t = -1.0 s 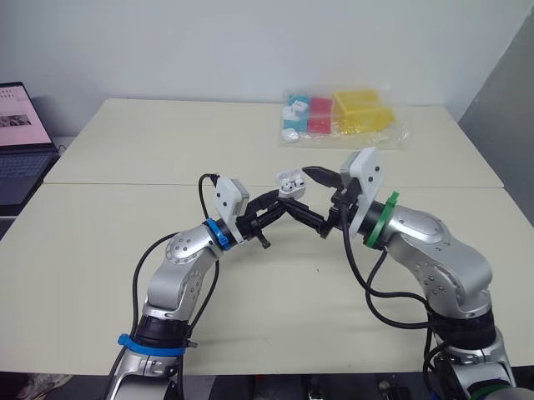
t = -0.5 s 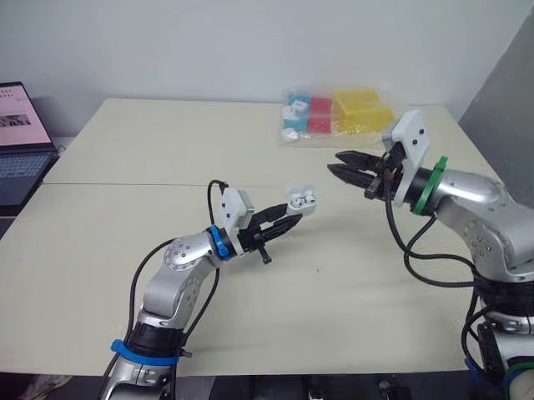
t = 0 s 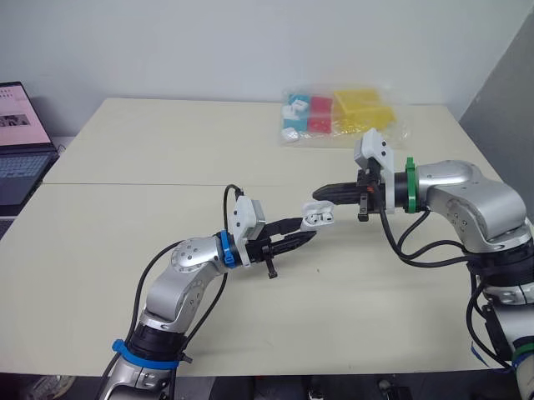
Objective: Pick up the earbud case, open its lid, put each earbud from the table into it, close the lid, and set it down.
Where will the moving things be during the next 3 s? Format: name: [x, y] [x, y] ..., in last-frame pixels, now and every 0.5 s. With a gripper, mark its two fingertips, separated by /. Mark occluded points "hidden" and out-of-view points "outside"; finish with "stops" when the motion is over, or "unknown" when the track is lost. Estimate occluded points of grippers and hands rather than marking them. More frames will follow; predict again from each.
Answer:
white earbud case: [317, 216] [318, 227] [318, 237] [319, 247] [316, 251] [311, 251] [308, 252]
left gripper: [308, 219]/[316, 233] [309, 223]/[318, 237] [312, 236]/[319, 245] [316, 248]/[320, 253] [298, 253]/[305, 262] [267, 252]/[279, 273] [249, 251]/[264, 279]
right gripper: [313, 194]/[313, 197] [310, 217]/[310, 220] [326, 236]/[326, 238] [342, 254]/[342, 255] [349, 255]/[349, 268] [350, 245]/[350, 276] [351, 239]/[350, 282]

